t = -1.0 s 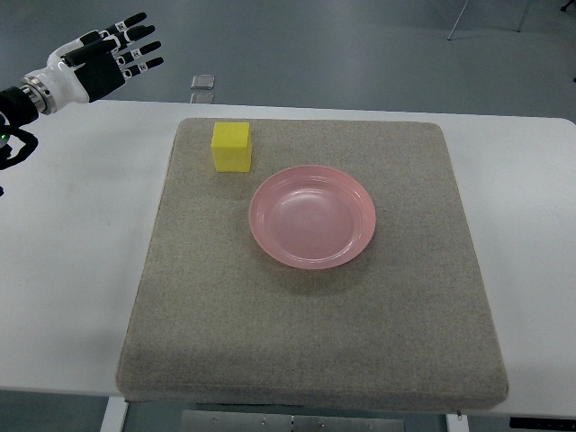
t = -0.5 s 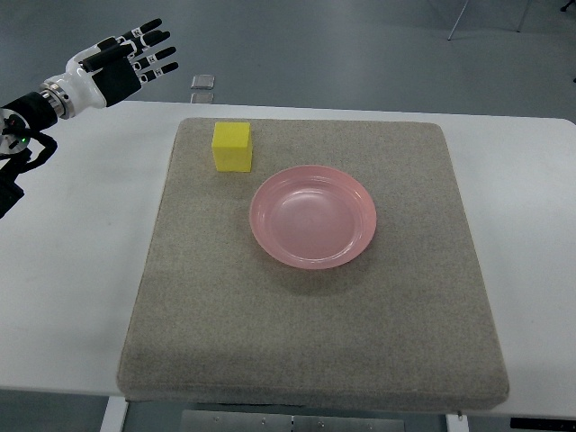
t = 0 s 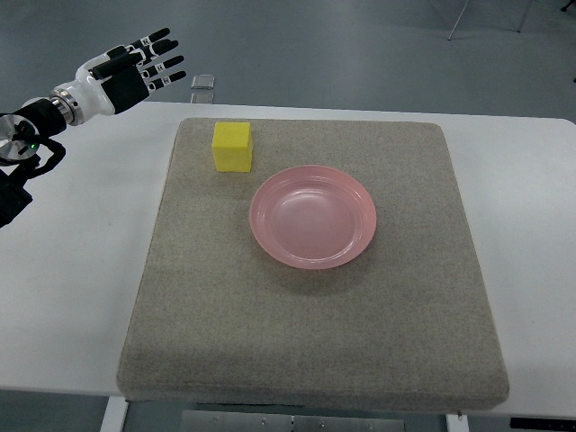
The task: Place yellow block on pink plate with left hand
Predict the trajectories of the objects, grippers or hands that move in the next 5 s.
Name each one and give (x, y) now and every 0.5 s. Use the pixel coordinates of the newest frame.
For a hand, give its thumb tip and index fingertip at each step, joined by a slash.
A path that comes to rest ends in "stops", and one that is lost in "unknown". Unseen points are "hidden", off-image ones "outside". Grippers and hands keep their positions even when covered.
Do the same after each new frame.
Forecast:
yellow block: (231, 147) (231, 147) (231, 147) (231, 147) (231, 147) (231, 147) (232, 129) (279, 132) (306, 201) (314, 206) (320, 207)
black and white robot hand: (176, 42)/(168, 31) (177, 67)/(170, 41) (207, 111)/(216, 53) (213, 155)/(243, 99) (230, 169)/(261, 112) (233, 166)/(256, 132) (236, 145)/(254, 120) (282, 148)/(301, 126) (304, 217)/(329, 199) (305, 221)/(351, 186) (278, 187)/(319, 125)

